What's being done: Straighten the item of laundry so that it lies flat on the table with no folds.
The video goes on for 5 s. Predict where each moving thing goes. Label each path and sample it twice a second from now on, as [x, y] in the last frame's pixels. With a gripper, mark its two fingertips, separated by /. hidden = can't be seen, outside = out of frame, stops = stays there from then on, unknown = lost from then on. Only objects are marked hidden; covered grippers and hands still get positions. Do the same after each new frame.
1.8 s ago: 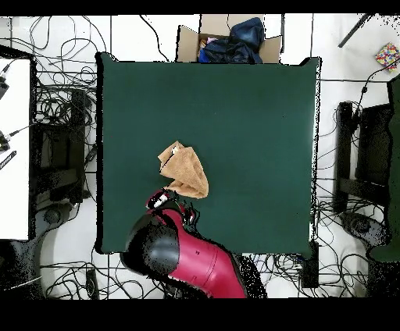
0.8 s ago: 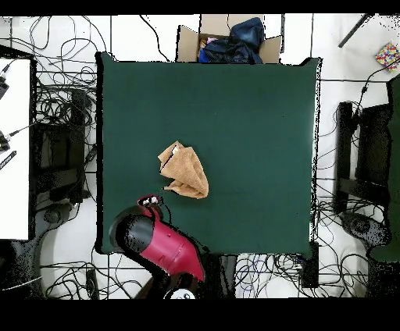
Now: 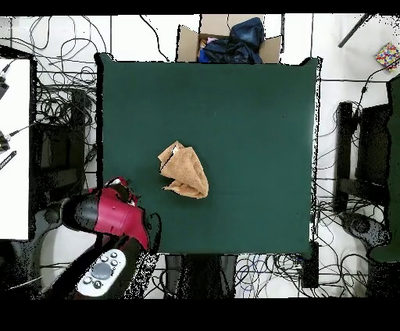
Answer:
gripper: [132, 184]/[139, 194] [125, 169]/[132, 177] [164, 160]/[168, 170] [203, 159]/[207, 169] [200, 170]/[204, 180] [193, 176]/[197, 187] [185, 181]/[190, 192] [172, 192]/[177, 203] [171, 186]/[176, 197] [164, 176]/[170, 186] [153, 162]/[160, 173]

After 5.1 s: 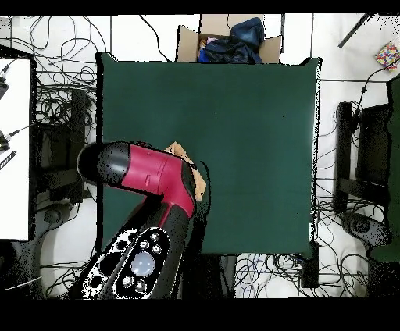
gripper: [152, 156]/[159, 167] [156, 147]/[163, 158] [165, 154]/[171, 164] [173, 148]/[180, 158] [180, 150]/[186, 159] [197, 170]/[197, 170] [199, 169]/[199, 169] [195, 170]/[195, 170] [191, 167]/[192, 168] [183, 161]/[190, 170] [174, 156]/[179, 166]

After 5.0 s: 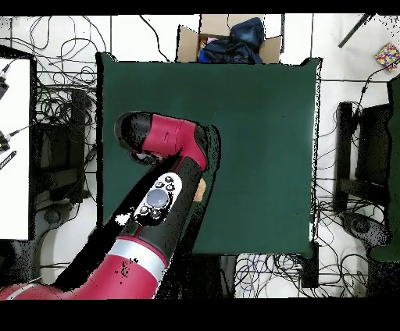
tan towel: [181, 174] [181, 174] [181, 174] [181, 174] [181, 174] [178, 171] [169, 161] [152, 156] [134, 162] [129, 165] [124, 168]
gripper: [174, 157]/[180, 166] [169, 158]/[174, 168] [172, 164]/[177, 173] [178, 170]/[180, 173] [180, 173]/[180, 173] [178, 166]/[178, 166] [171, 154]/[171, 154] [155, 155]/[155, 155] [132, 167]/[132, 167] [128, 170]/[128, 170] [121, 172]/[121, 172]

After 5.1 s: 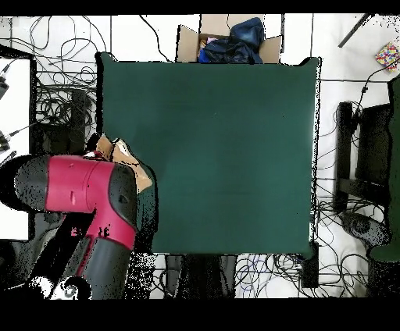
tan towel: [123, 169] [113, 172] [123, 167] [153, 157] [196, 151] [211, 152] [214, 152] [214, 152] hidden hidden [214, 152]
gripper: [118, 173]/[118, 173] [106, 173]/[106, 173] [114, 173]/[114, 173] [156, 161]/[156, 161] [215, 149]/[221, 159] [250, 139]/[260, 149] [247, 122]/[259, 130] [222, 120]/[233, 127] [180, 130]/[188, 141] [183, 132]/[190, 143] [198, 133]/[205, 144]

